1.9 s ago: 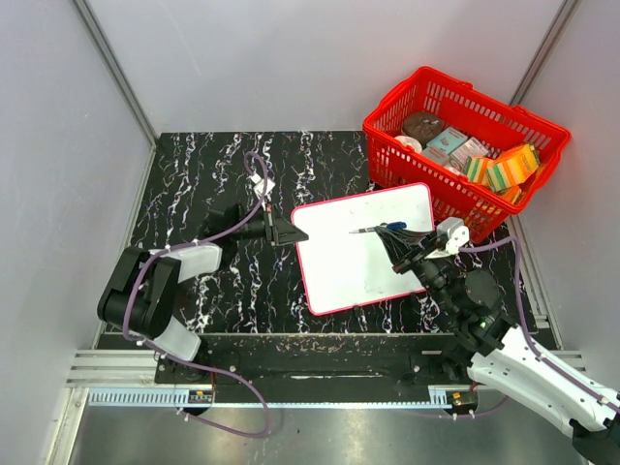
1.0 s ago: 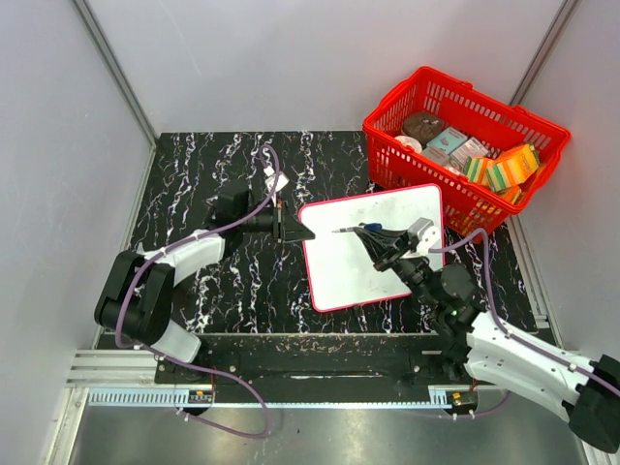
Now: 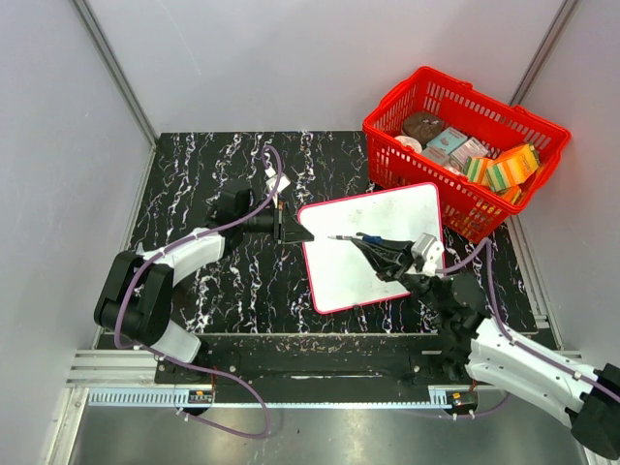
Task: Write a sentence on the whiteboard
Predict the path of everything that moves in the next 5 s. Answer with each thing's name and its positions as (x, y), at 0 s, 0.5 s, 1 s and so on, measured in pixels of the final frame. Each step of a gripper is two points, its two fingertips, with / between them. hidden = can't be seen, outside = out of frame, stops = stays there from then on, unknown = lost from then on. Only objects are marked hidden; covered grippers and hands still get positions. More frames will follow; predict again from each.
marker with blue cap: (356, 238) (346, 241) (343, 237) (340, 236) (340, 229) (341, 221) (344, 223) (348, 229) (349, 232) (349, 229) (351, 223)
robot's right gripper: (356, 235)/(356, 235) (345, 239)/(345, 238) (342, 234)/(342, 233) (340, 233)/(340, 233) (339, 227)/(340, 227) (342, 217)/(342, 216) (345, 219)/(346, 219) (348, 226)/(349, 226) (349, 228)/(349, 228) (352, 224)/(352, 224) (352, 217)/(352, 217)

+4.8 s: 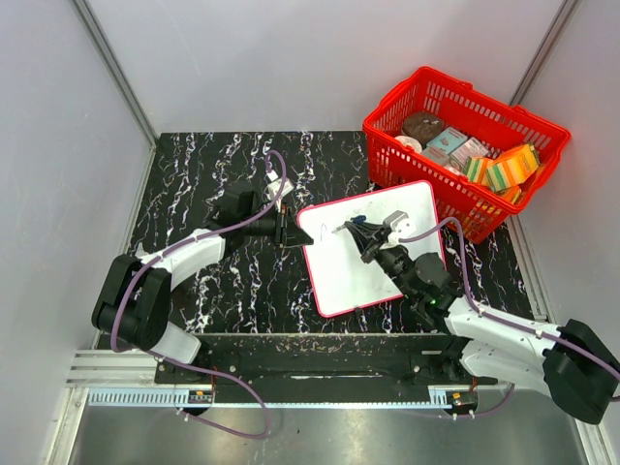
marker with blue cap: (350, 225) (355, 219) (358, 218) (358, 225) (356, 227) (358, 225) (358, 224) (358, 225) (361, 227) (365, 227) (371, 222)
robot's right gripper: (350, 220)/(351, 219) (351, 212)/(352, 211) (366, 211)/(366, 211) (358, 220)/(359, 220) (356, 223)/(357, 223) (358, 222)/(359, 222) (362, 219)/(363, 219) (358, 221)/(358, 221) (360, 226)/(361, 226) stops

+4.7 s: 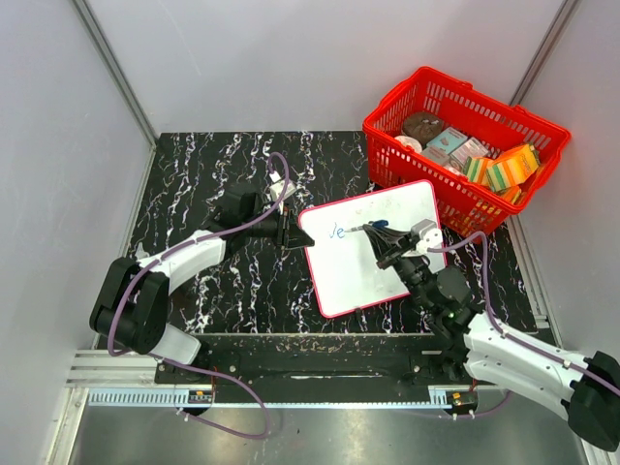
marker with blue cap: (367, 227) (373, 219) (380, 210) (382, 208) (376, 213) (371, 219) (371, 223) (372, 224) (374, 222) stops
robot's right gripper: (368, 223)/(369, 223) (364, 221)/(364, 220) (369, 215)/(369, 215) (377, 207)/(378, 207) (372, 215)/(372, 214) (371, 216)/(372, 215) (372, 218)/(372, 218) (375, 220)/(375, 220) (376, 217)/(376, 217) stops

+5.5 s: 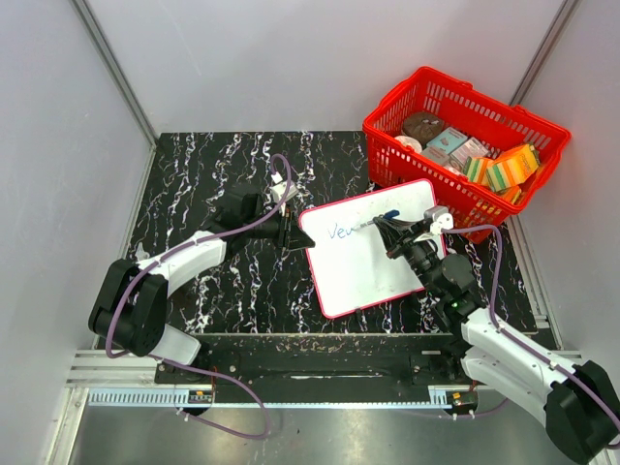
marker with blue cap: (376, 220) (375, 220) (375, 220) (376, 221) (378, 224) (379, 221) (379, 219) (379, 218) (387, 215) (396, 219) (403, 225)
robot's right gripper: (379, 216)/(379, 216) (378, 216)/(379, 216) (378, 215)/(378, 215) (379, 216)/(379, 216) (381, 219)/(381, 219) (381, 216)/(381, 215) (382, 214)/(382, 214) (382, 213)/(382, 213) (389, 209)/(390, 209) (400, 215)/(401, 215) (406, 221)/(406, 221)

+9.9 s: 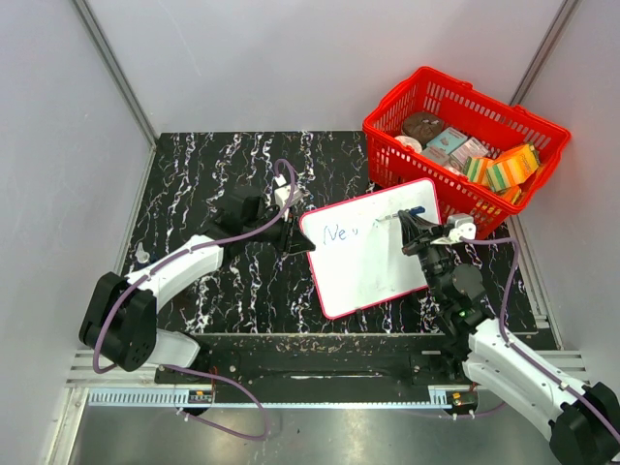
marker with blue cap: (401, 215) (401, 218) (401, 221) (404, 219) (404, 217) (403, 209) (403, 207) (406, 212) (404, 208) (402, 201) (405, 207)
robot's right gripper: (405, 211)/(405, 211) (400, 213)/(400, 213) (403, 219)/(403, 219) (406, 215)/(407, 215) (409, 213)/(410, 212) (407, 203)/(408, 203) (407, 199)/(408, 199) (409, 209)/(410, 209) (407, 204)/(408, 203) (405, 196)/(406, 196) (408, 203)/(409, 203)

